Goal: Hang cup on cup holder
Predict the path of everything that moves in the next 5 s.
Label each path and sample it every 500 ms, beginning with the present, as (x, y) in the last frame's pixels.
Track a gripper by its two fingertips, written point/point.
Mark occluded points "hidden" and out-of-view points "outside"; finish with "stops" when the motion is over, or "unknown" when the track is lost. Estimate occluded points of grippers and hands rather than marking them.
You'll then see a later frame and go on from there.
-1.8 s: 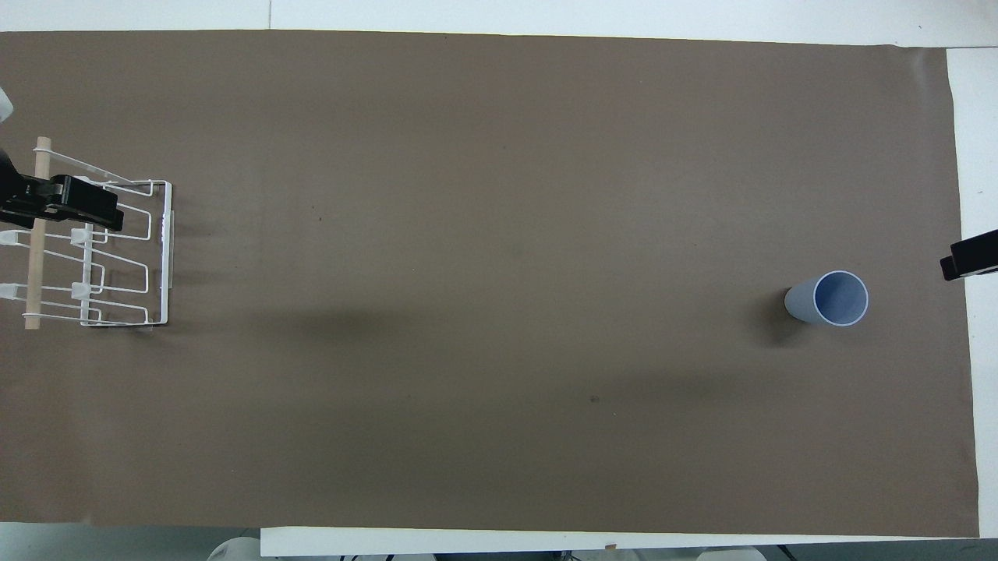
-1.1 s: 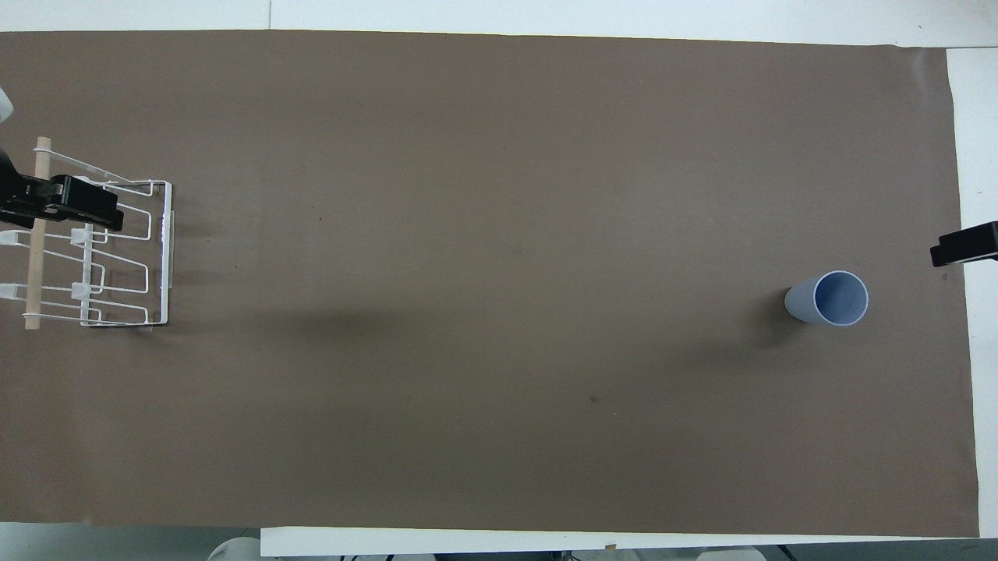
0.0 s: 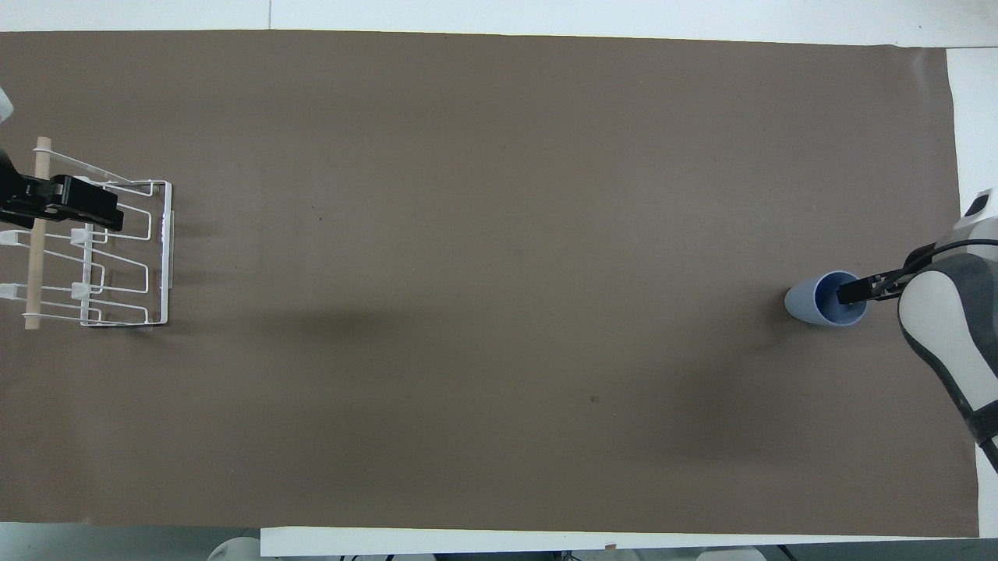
light blue cup: (826, 299) (828, 301) (762, 278) (660, 254) (566, 244) (509, 247) (485, 253) (483, 252) (486, 246) (484, 242) (446, 220)
robot's left gripper: (113, 220)/(30, 219) (116, 221)/(33, 219) (131, 215)/(53, 221) (237, 181)/(181, 237) (326, 180)/(304, 263) (398, 203)/(386, 295) (429, 201)/(421, 287) (452, 195)/(447, 276) (453, 210)/(449, 268) (452, 209)/(449, 267) (425, 192)/(424, 249)
robot's right gripper: (890, 289)/(840, 298) (852, 298)/(848, 298) (797, 274)/(795, 275) (685, 257)/(684, 256) (573, 259)/(573, 257) (516, 266)/(516, 264) (502, 269)/(502, 267) (495, 270)/(494, 268) (499, 264)/(498, 263) (498, 264)/(497, 261) (554, 264)/(544, 232)

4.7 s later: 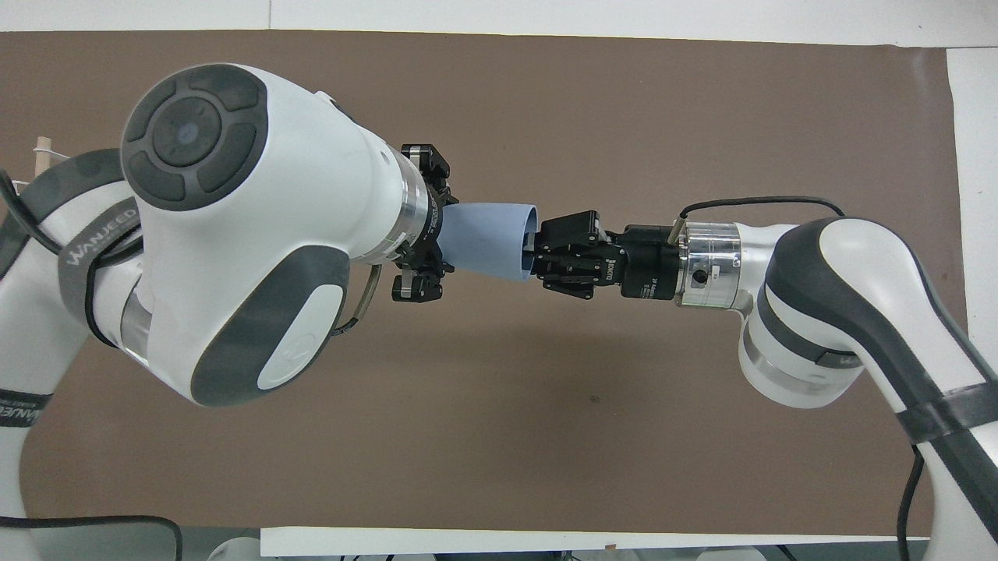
light blue cup: (482, 240) (418, 207) (288, 204) hidden (22, 120) (37, 123) (36, 140) (105, 193) hidden (111, 198) (111, 198)
robot's left gripper: (447, 205)/(444, 263) (382, 175)/(382, 232) (244, 164)/(235, 219) (88, 132)/(67, 185) (11, 92)/outside (24, 95)/(5, 144) (25, 112)/(8, 161) (43, 115)/(22, 181) (67, 104)/(37, 165) (104, 136)/(42, 174) (103, 166)/(27, 183)
robot's right gripper: (501, 262)/(498, 246) (631, 268)/(609, 240) (787, 257)/(732, 259) (922, 232)/(846, 243) outside/(975, 252) outside/(961, 262) stops

